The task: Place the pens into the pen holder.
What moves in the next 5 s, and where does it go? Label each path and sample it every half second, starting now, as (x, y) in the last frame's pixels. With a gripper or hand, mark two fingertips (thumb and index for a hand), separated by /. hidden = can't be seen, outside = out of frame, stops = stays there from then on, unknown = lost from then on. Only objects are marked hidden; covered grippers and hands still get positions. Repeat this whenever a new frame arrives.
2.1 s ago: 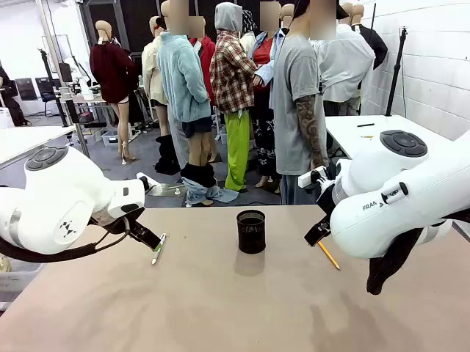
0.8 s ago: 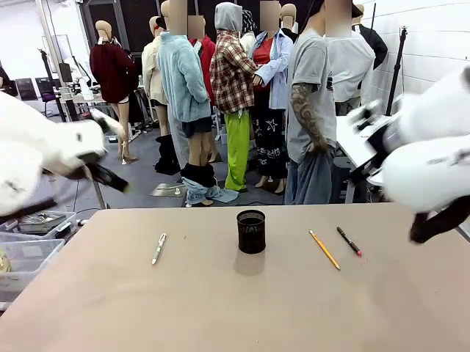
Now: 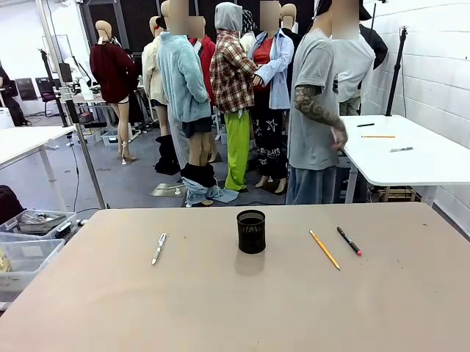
grey pen: (401, 150) (401, 150) (392, 143) (361, 103) (359, 102) (358, 101) (360, 101) (360, 102) (362, 105) (360, 102) (360, 100)
black pen with blue end: (366, 125) (366, 125) (366, 125) hidden hidden hidden hidden hidden (363, 108) (363, 105) (362, 103)
hand on the left: (343, 144)/(335, 149) (388, 147)/(390, 149) (397, 139)/(402, 142) (371, 109)/(375, 112) (358, 100)/(362, 104) (357, 99)/(361, 103) (360, 101)/(364, 104) (359, 102)/(363, 105) (360, 103)/(364, 109) (358, 101)/(363, 105) (358, 99)/(363, 103)
hand on the right: outside outside outside (351, 111)/(347, 117) outside outside (352, 116)/(354, 120) (351, 116)/(354, 120) (353, 114)/(357, 117) stops
robot's right gripper: outside outside (411, 168)/(381, 187) (375, 183)/(350, 199) (375, 191)/(351, 207) (366, 211)/(344, 222) (363, 222)/(340, 231) (362, 227)/(339, 235) (362, 231)/(340, 239) (355, 237)/(343, 241) (349, 239)/(346, 240)

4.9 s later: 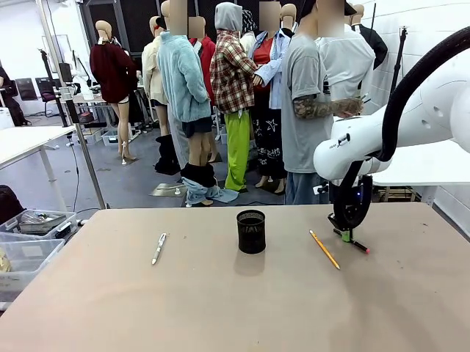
black pen with red end: (351, 241) (346, 229) (305, 188) (274, 182) (251, 187) (246, 196) (248, 213) (248, 231) stops
hand on the left: (358, 99)/(363, 103) (358, 99)/(363, 103) (350, 103)/(355, 107) (353, 116)/(358, 121) (366, 133)/(372, 135) (367, 136)/(373, 137) (363, 133)/(368, 134) outside outside outside outside
robot's right gripper: (350, 239)/(347, 240) (342, 226)/(340, 227) (305, 188)/(304, 189) (267, 179)/(268, 181) (246, 185)/(247, 187) (243, 192)/(245, 194) (245, 201)/(247, 203) (260, 193)/(263, 200) (307, 197)/(301, 206) (332, 219)/(318, 227) (324, 232)/(309, 240)

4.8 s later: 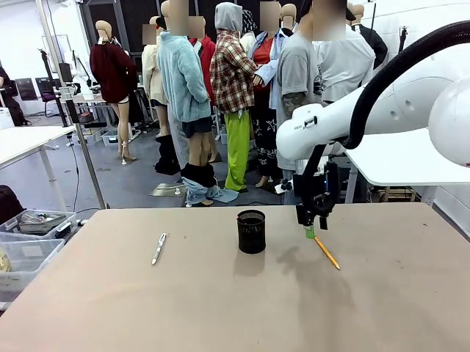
long yellow pencil: (325, 249) (325, 249) (325, 249) (328, 249) (325, 247) (321, 234) (308, 215) (300, 210) (323, 199) (383, 191) (420, 197)
grey pen: hidden (332, 109) (291, 117) (288, 117) (258, 121) (225, 125) (212, 129) (212, 134) (228, 155) (242, 190) (250, 226)
short yellow pencil: hidden (334, 106) (290, 111) (288, 111) (257, 115) (225, 119) (211, 123) (213, 129) (228, 149) (243, 181) (253, 219)
black pen with blue end: hidden (334, 109) (289, 116) (287, 116) (257, 120) (225, 124) (212, 127) (213, 133) (229, 155) (244, 192) (250, 227)
hand on the left: outside (335, 107)/(340, 111) (293, 114)/(297, 120) (292, 113)/(297, 116) (262, 116)/(267, 121) (230, 120)/(235, 127) (216, 123)/(222, 129) (217, 129)/(223, 137) (234, 148)/(240, 164) (250, 183)/(245, 202) (256, 199)/(226, 211)
hand on the right: outside (337, 104)/(340, 111) outside (339, 191)/(342, 199) (323, 195)/(327, 204) (301, 199)/(306, 208) (290, 201)/(296, 210) (298, 199)/(303, 209) (313, 200)/(317, 209) stops
robot's right gripper: (325, 229)/(311, 236) (326, 238)/(308, 247) (332, 240)/(314, 248) (325, 245)/(319, 248) (323, 245)/(321, 246) (317, 231)/(316, 232) (298, 208)/(298, 210) (300, 210)/(300, 211) (311, 202)/(311, 203) (385, 185)/(386, 187) (425, 197)/(425, 198)

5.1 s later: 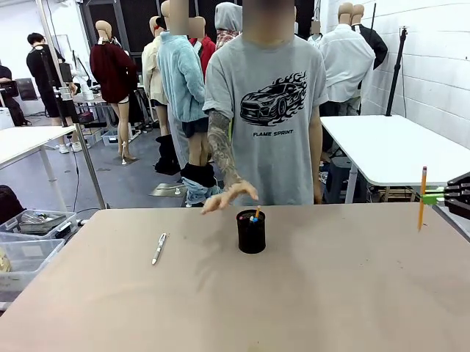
long yellow pencil: (422, 199) (389, 196) (324, 164) (274, 166) (256, 178) (252, 188) (253, 196) (256, 195) (259, 184) (260, 185) (259, 191)
hand on the left: (257, 198)/(221, 209) (209, 191)/(184, 197) (203, 203)/(194, 212) (198, 207)/(194, 217) (197, 209)/(193, 219) (204, 210)/(201, 219) (213, 210)/(210, 220) stops
hand on the right: (315, 202)/(318, 210) (306, 202)/(311, 210) (286, 203)/(292, 210) (281, 203)/(285, 210) (283, 202)/(288, 210) (292, 202)/(296, 210) (297, 202)/(302, 210) stops
robot's right gripper: (421, 197)/(421, 199) (385, 193)/(385, 195) (324, 161)/(324, 163) (269, 163)/(269, 164) (256, 175)/(256, 177) (251, 185)/(252, 187) (252, 196)/(253, 197) (257, 192)/(257, 193) (261, 178)/(262, 179) (260, 182)/(261, 184) (259, 190)/(260, 191)

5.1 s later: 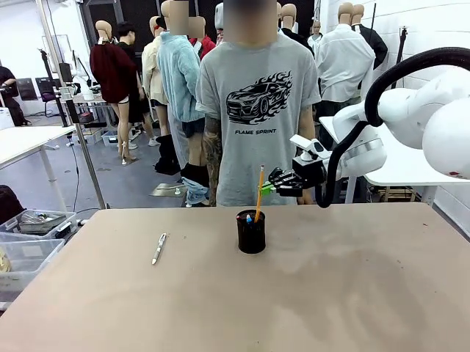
long yellow pencil: (259, 192) (262, 200) (262, 203) (260, 202) (259, 208) (259, 221) stops
robot's right gripper: (259, 191)/(260, 192) (258, 194)/(263, 199) (258, 186)/(269, 198) (252, 185)/(262, 197) (251, 194)/(259, 205) (259, 209)/(267, 217) (268, 210)/(275, 217) (313, 189)/(318, 200) (388, 184)/(384, 198) (431, 181)/(418, 193) (425, 179)/(412, 192)

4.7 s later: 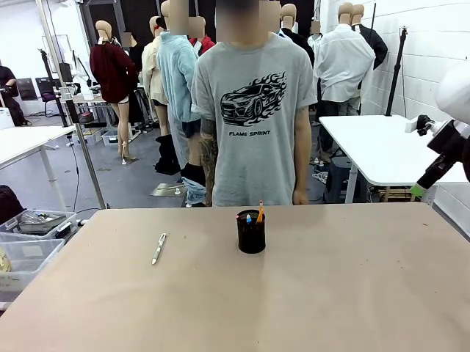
robot's left gripper: outside (36, 161)/(0, 150) (116, 175)/(86, 172) (116, 181)/(86, 178) (148, 213)/(120, 209) (162, 222)/(135, 221) (166, 227)/(139, 226) (179, 237)/(153, 236) (177, 246)/(155, 246) (169, 247)/(159, 247) (166, 248)/(163, 248)

